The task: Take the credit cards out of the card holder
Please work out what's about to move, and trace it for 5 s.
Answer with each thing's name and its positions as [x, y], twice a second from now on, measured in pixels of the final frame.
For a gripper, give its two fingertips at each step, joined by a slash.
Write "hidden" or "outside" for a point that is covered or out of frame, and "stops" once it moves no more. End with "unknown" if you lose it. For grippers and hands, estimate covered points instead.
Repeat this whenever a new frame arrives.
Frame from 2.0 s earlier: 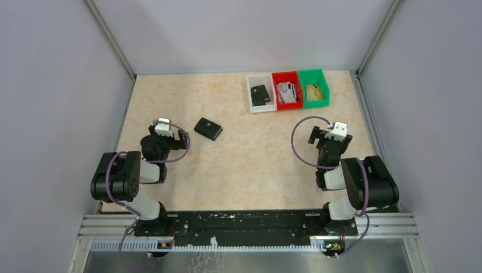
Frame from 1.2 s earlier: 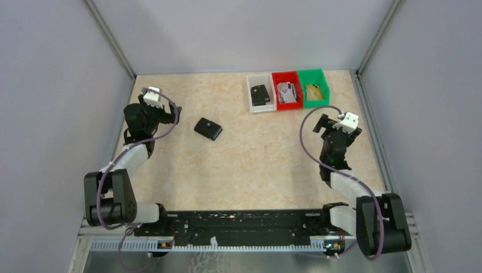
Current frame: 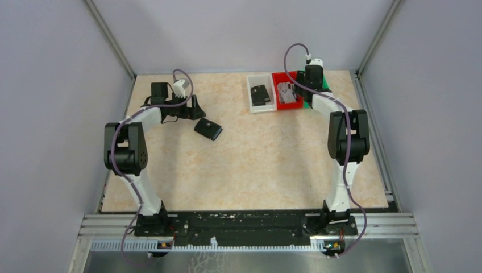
black card holder: [208, 129] [208, 129] [210, 135] [214, 156] [216, 169] [217, 173] [217, 167] [218, 161] [214, 161] [217, 155] [221, 146]
white bin: [261, 93] [258, 90] [251, 103] [242, 116] [233, 129] stops
red bin: [288, 90] [285, 90] [279, 104] [270, 116] [262, 129] stops
green bin: [314, 88] [312, 90] [306, 105] [298, 116] [292, 128] stops
robot's left gripper: [193, 112]/[205, 114] [201, 115]/[213, 119] [205, 124]/[212, 128] [213, 144]/[216, 146] [215, 156]/[216, 157] [219, 160]/[219, 160] [221, 158]/[221, 158] [220, 150]/[220, 150] [219, 149]/[219, 149] [211, 124]/[217, 138] [203, 133]/[207, 143]
robot's right gripper: [295, 89]/[306, 90] [295, 93]/[299, 93] [289, 107]/[293, 107] [281, 119]/[284, 119] [274, 132]/[278, 133] [271, 132]/[283, 133] [235, 143]/[251, 136] [217, 170]/[226, 157] [218, 165]/[221, 161] [221, 160]/[222, 158] [223, 157]/[223, 154]

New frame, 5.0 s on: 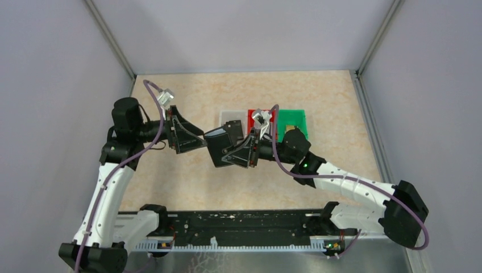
black card holder: [221, 146] [215, 146] [209, 143] [207, 138] [204, 133] [202, 134] [200, 133] [198, 132] [200, 133] [205, 139] [207, 142]
robot's left gripper: [203, 133]/[207, 143] [206, 140]/[205, 147] [206, 141]/[206, 145] [206, 137]/[207, 139] [200, 131]/[203, 132] [199, 132]/[202, 133] [198, 133]/[201, 134] [198, 134]/[201, 134] [199, 135]/[202, 136] [202, 138]/[205, 139] [205, 141]/[205, 143]
robot's right gripper: [223, 157]/[224, 154] [218, 155]/[219, 153] [211, 152]/[212, 150] [210, 151]/[213, 145] [212, 132]/[225, 126] [206, 138]/[216, 133] [203, 137]/[210, 133] [206, 135]/[206, 135] [214, 133]/[214, 133] [217, 132]/[231, 127] [218, 138]/[232, 130]

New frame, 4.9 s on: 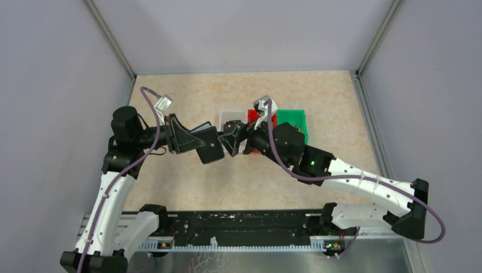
black card holder: [207, 143] [206, 142] [205, 145] [217, 156] [229, 167] [215, 175] [209, 184] [210, 171] [211, 160] stops
robot's left gripper: [205, 141]/[205, 144] [204, 140]/[204, 144] [203, 143]/[203, 146] [203, 141]/[202, 152] [202, 143]/[203, 160] [201, 151]/[202, 175] [203, 162]/[202, 179] [202, 173]/[201, 177] [202, 161]/[202, 161] [198, 163]/[198, 163] [196, 165]/[196, 165]
robot's right gripper: [219, 136]/[235, 128] [223, 136]/[231, 132] [219, 133]/[223, 131] [223, 133]/[223, 133] [218, 144]/[218, 144] [205, 157]/[205, 157] [195, 160]/[195, 160] [186, 157]/[186, 157] [201, 160]/[207, 141] [226, 162]/[232, 137] [208, 165]/[209, 162]

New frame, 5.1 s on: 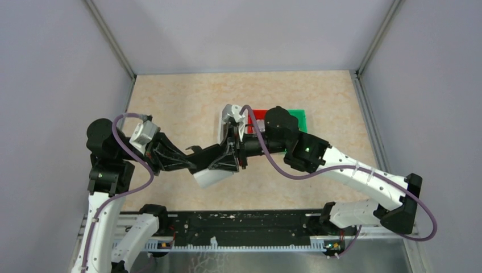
black card holder: [209, 164] [208, 162] [207, 160] [206, 151] [204, 142] [202, 139] [202, 139] [200, 138] [201, 139] [203, 140] [206, 138]
robot's left gripper: [196, 165]/[196, 165] [199, 154]/[195, 178] [198, 154]/[196, 164] [198, 148]/[198, 148] [197, 138]/[197, 138] [195, 137]/[195, 137] [195, 137]/[195, 137] [194, 137]/[194, 137] [195, 137]/[195, 137] [196, 131]/[194, 141] [196, 144]/[194, 154]
robot's right gripper: [208, 166]/[209, 160] [209, 159]/[209, 159] [207, 160]/[207, 160] [209, 157]/[209, 153] [228, 168]/[228, 156] [225, 160]/[228, 146] [221, 151]/[226, 137] [214, 144]/[216, 128] [211, 144]/[210, 135] [206, 137]/[206, 137] [214, 134]/[214, 134]

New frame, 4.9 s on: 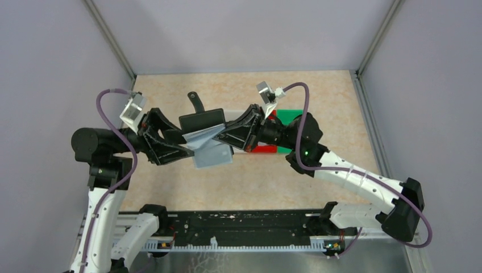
black card holder: [206, 137] [206, 142] [202, 141] [199, 138] [203, 139] [202, 139] [201, 137] [201, 137] [201, 136] [205, 145] [202, 151]
robot's left gripper: [196, 140]/[194, 152] [195, 151]/[194, 152] [195, 142]/[195, 152] [196, 142]/[196, 142] [198, 142]/[198, 142] [197, 142]/[197, 142] [197, 141]/[197, 141] [197, 141]/[197, 141] [198, 133]/[196, 148] [191, 135]/[194, 167] [189, 134]/[194, 150]
robot's right gripper: [212, 134]/[212, 134] [213, 137]/[213, 137] [206, 137]/[206, 137] [204, 137]/[204, 135] [220, 153]/[219, 140] [224, 159]/[223, 146] [218, 156]/[217, 144] [209, 147]/[209, 142] [209, 143]/[209, 141] [207, 136]/[208, 136] [203, 147]/[204, 147]

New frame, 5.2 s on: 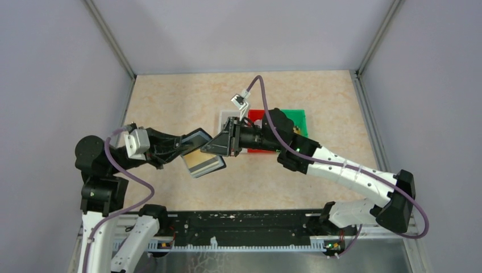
black card holder: [201, 153] [203, 154] [203, 155] [203, 159] [203, 160] [203, 156] [202, 144] [199, 135] stops
robot's left gripper: [191, 138]/[193, 144] [198, 144]/[198, 145] [197, 148]/[196, 149] [198, 145]/[195, 154] [197, 147]/[197, 149] [198, 145]/[198, 145] [197, 129]/[198, 129] [197, 122]/[197, 122] stops
robot's right gripper: [201, 149]/[203, 148] [209, 159]/[210, 154] [206, 152]/[206, 147] [201, 152]/[201, 152] [201, 152]/[201, 152] [203, 147]/[203, 146] [221, 120]/[224, 115] [205, 143]/[207, 141] [199, 137]/[200, 136] [198, 133]/[198, 133] [201, 135]/[201, 135]

